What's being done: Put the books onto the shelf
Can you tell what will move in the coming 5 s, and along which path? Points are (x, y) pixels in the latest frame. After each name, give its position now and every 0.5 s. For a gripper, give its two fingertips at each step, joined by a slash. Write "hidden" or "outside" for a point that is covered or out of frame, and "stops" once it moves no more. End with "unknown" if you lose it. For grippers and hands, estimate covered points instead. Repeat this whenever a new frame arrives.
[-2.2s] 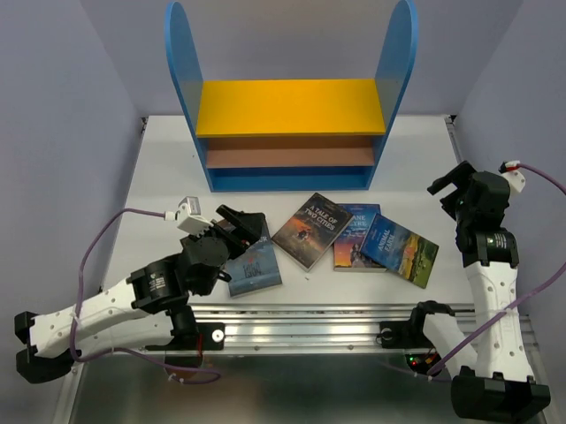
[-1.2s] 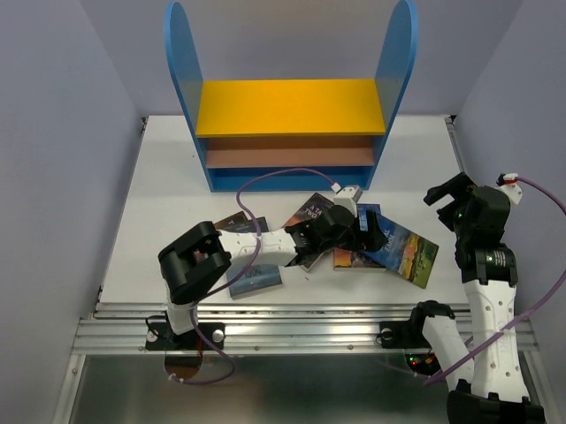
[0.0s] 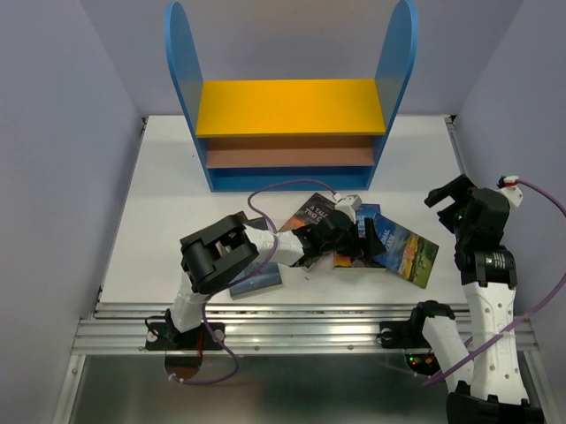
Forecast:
Animal Farm book: (400, 250) (404, 250) (401, 243) (368, 209) (327, 168) (258, 106) (215, 88) (201, 83) (196, 83) (197, 80) (203, 72)
robot's left gripper: (363, 248)/(385, 251) (368, 247)/(385, 249) (374, 250)/(374, 250) (359, 227)/(359, 227) (312, 180)/(313, 180) (242, 129)/(243, 130) (187, 87)/(189, 88) (192, 90)/(195, 91) (177, 98)/(180, 99) (175, 86)/(182, 89) (170, 81)/(192, 87)
robot's right gripper: (434, 191)/(458, 214) (436, 191)/(460, 215) (441, 191)/(465, 216) (402, 191)/(426, 202) (398, 189)/(422, 201) (401, 188)/(425, 201) (403, 188)/(427, 202) stops

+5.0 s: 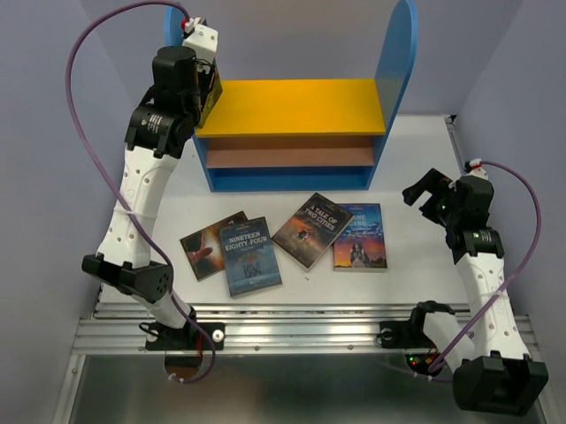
robot's left gripper: (170, 81)/(192, 87) (160, 86)/(201, 95) (197, 94)/(235, 101) (262, 75)/(298, 78) (231, 69)/(263, 63) (208, 64)/(238, 51) (199, 79)/(226, 63) (211, 85)/(240, 73) (236, 90)/(270, 84) (272, 188)/(299, 195) (279, 221)/(303, 226)
robot's right gripper: (404, 191)/(428, 205) (401, 192)/(425, 206) (395, 189)/(418, 200) (398, 188)/(422, 200) (399, 189)/(423, 201) (400, 189)/(424, 201) (400, 192)/(425, 205) (401, 192)/(425, 205) (401, 192)/(426, 204) (376, 208)/(397, 218) (323, 242)/(345, 248)

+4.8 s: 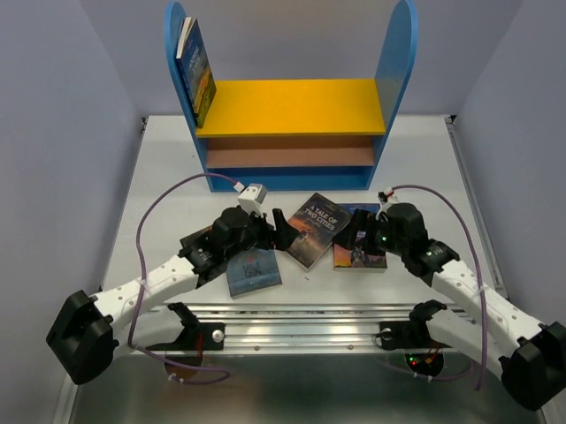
A Tale of Two Cities book: (312, 231) (312, 231) (314, 231) (316, 232) (318, 233) (319, 227) (320, 220) (318, 220) (309, 230) (311, 219) (303, 219)
robot's left gripper: (274, 226)/(298, 231) (278, 217)/(300, 220) (287, 220)/(307, 223) (294, 224)/(302, 225) (296, 225)/(302, 226) (297, 226)/(302, 227) (296, 223)/(303, 224) (283, 197)/(299, 209) (264, 207)/(282, 216) (263, 216)/(280, 220) (268, 207)/(281, 212)
robot's right gripper: (333, 238)/(355, 242) (309, 244)/(330, 252) (307, 243)/(327, 255) (308, 236)/(325, 253) (311, 236)/(328, 249) (317, 237)/(322, 239) (323, 231)/(328, 232) (326, 232)/(331, 230) (323, 236)/(326, 234) (324, 223)/(328, 222) (321, 220)/(324, 218)

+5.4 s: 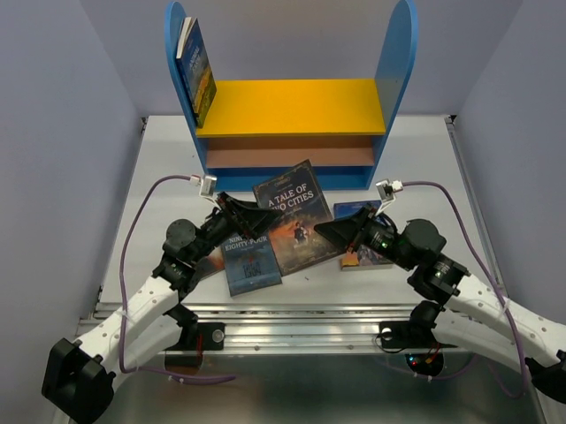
A Tale of Two Cities book: (297, 218) (295, 218) (292, 217) (277, 176) (258, 125) (240, 74) (227, 73) (217, 72) (211, 74) stops
robot's left gripper: (271, 204)/(282, 210) (277, 207)/(281, 212) (278, 209)/(279, 211) (260, 147)/(265, 151) (245, 79)/(254, 81) (234, 71)/(242, 72) (213, 69)/(221, 69) (206, 74)/(214, 74) (200, 78)/(208, 78) stops
robot's right gripper: (314, 225)/(316, 224) (313, 223)/(315, 222) (311, 218)/(315, 217) (339, 194)/(357, 196) (344, 195)/(370, 199) (340, 194)/(367, 197) (337, 195)/(364, 199) (337, 195)/(364, 199) (335, 196)/(362, 200) stops

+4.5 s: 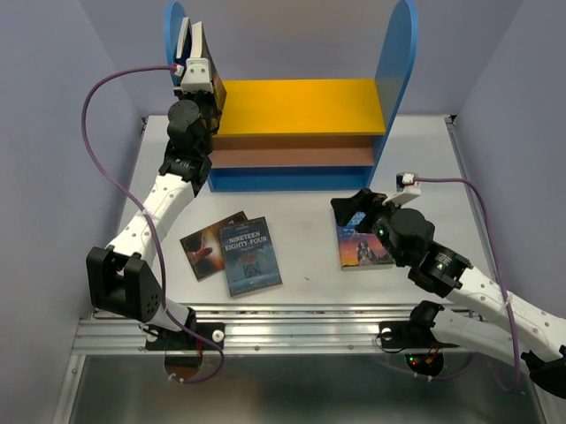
robot's left gripper: (197, 80)/(207, 80) (197, 78)/(206, 78) (196, 75)/(206, 74) (192, 75)/(209, 73) (177, 75)/(214, 71) (208, 64)/(247, 67) (256, 83)/(289, 90) (233, 81)/(265, 84) (221, 77)/(253, 79) (217, 77)/(249, 80) (232, 74)/(263, 77)

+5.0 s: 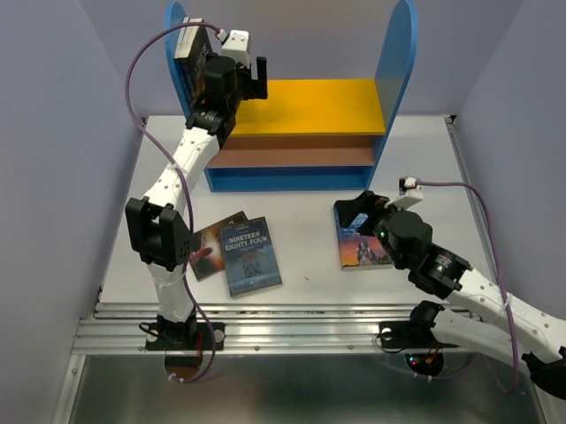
robot's left gripper: (232, 74)/(263, 78) (229, 88)/(259, 90) (219, 89)/(249, 87) (225, 81)/(256, 80) (223, 56)/(258, 58) (225, 72)/(259, 80) (247, 205)/(267, 203) (220, 258)/(241, 239) (217, 259)/(237, 241) (226, 250)/(243, 236) (227, 249)/(238, 240)
robot's right gripper: (337, 200)/(364, 205) (337, 200)/(364, 205) (337, 200)/(364, 205) (338, 200)/(365, 205) (337, 201)/(364, 205) (330, 205)/(357, 206) (312, 225)/(337, 219) (289, 245)/(311, 238) (267, 251)/(287, 244) (256, 251)/(274, 246) (255, 242)/(271, 241)

